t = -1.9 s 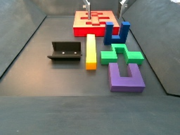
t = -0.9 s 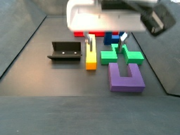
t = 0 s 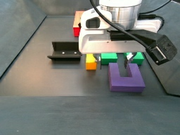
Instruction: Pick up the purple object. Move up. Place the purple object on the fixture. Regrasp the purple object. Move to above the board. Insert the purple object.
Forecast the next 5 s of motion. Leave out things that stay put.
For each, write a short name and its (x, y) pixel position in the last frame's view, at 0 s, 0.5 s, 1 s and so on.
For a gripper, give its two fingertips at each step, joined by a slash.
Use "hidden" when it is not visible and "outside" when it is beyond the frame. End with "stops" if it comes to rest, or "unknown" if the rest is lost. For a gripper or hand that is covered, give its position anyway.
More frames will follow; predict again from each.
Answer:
purple U-shaped block: (126, 79) (126, 79) (126, 79) (126, 79) (127, 79) (128, 78) (129, 78) (128, 79) (128, 78) (131, 71) (122, 65)
gripper: (99, 67)/(123, 67) (100, 70)/(123, 70) (101, 69)/(124, 68) (102, 69)/(125, 68) (103, 69)/(125, 68) (108, 68)/(118, 67) (109, 69)/(120, 69) (108, 68)/(118, 68) (108, 68)/(118, 68) (110, 58)/(121, 58) (100, 53)/(112, 54)

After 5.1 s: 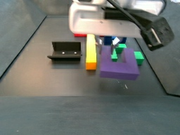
purple U-shaped block: (119, 64) (103, 52) (95, 39) (89, 35) (82, 36) (74, 37) (71, 36) (65, 38) (60, 39) (63, 40) (64, 44)
gripper: (98, 51)/(109, 52) (86, 39)/(98, 41) (78, 27)/(90, 28) (72, 23)/(83, 23) (65, 24)/(76, 25) (59, 24)/(70, 25) (56, 22)/(66, 23) (51, 25)/(61, 26) (47, 27)/(56, 28) (49, 30)/(58, 30) (50, 34)/(59, 34)

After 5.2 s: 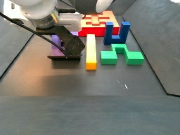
gripper: (51, 35)/(60, 35) (44, 30)/(65, 31) (42, 20)/(63, 21) (39, 19)/(60, 19) (37, 18)/(58, 19) (38, 19)/(59, 21) (39, 23)/(61, 26) (43, 25)/(63, 28) (43, 31)/(63, 35) (43, 34)/(64, 38) (49, 37)/(61, 39)

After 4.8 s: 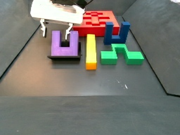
purple U-shaped block: (65, 45) (63, 44) (63, 42) (63, 43) (59, 26) (54, 6) hidden hidden hidden hidden hidden
gripper: (45, 37)/(65, 39) (50, 36)/(59, 38) (51, 35)/(60, 37) (51, 36)/(60, 37) (46, 23)/(56, 25) outside outside outside outside outside outside

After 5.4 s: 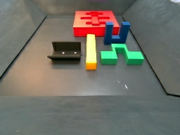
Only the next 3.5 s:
purple U-shaped block: (98, 0) (96, 2) (95, 4) (96, 6) (95, 6) (94, 6) (94, 6) (95, 7)
gripper: outside outside outside outside outside outside outside (85, 1)/(92, 2)

